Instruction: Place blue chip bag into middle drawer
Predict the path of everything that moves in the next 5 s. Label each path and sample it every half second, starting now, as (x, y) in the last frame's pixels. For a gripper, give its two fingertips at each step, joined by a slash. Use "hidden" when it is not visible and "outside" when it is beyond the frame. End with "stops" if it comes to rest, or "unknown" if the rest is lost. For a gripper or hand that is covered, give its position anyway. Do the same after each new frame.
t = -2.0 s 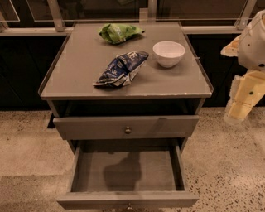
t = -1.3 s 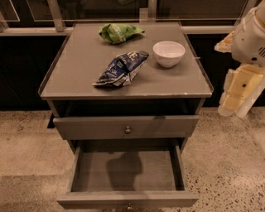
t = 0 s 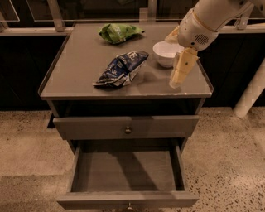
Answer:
blue chip bag: (122, 70) (122, 70) (122, 70) (122, 70) (122, 70) (122, 69) (121, 69) (121, 70) (123, 72) (127, 71) (133, 61)
robot gripper: (165, 40)/(174, 86) (164, 40)/(168, 84) (156, 40)/(159, 81) (148, 41)/(150, 79) (140, 45)/(142, 79) (135, 48)/(136, 78) (136, 51)/(132, 74) (135, 56)/(133, 71) (137, 57)/(135, 71) (142, 55)/(140, 69) (154, 45)/(148, 61)

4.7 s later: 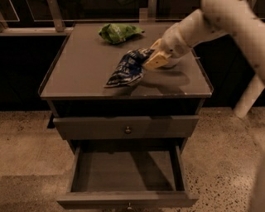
blue chip bag: (131, 68) (134, 57) (140, 61) (147, 73) (154, 94) (158, 115) (158, 124) (156, 130) (153, 142) (150, 150) (148, 155)
robot gripper: (147, 52)/(144, 67) (157, 42)/(150, 58) (164, 46)/(157, 63) (170, 57)/(163, 74) (176, 84)/(169, 98) (178, 110)/(171, 120) (178, 119)/(170, 129) (176, 127)/(168, 136) (171, 141)/(164, 149) (167, 150)/(160, 156) (164, 156)/(157, 161)

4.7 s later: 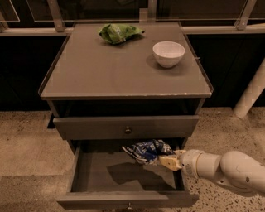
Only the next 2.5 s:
blue chip bag: (149, 152) (148, 156) (147, 160) (146, 164) (147, 167) (147, 169)
robot gripper: (165, 153)/(159, 159) (163, 157)/(157, 162) (161, 161)/(155, 166) (159, 165)/(154, 169) (160, 168)/(154, 172) (160, 170)/(154, 174)

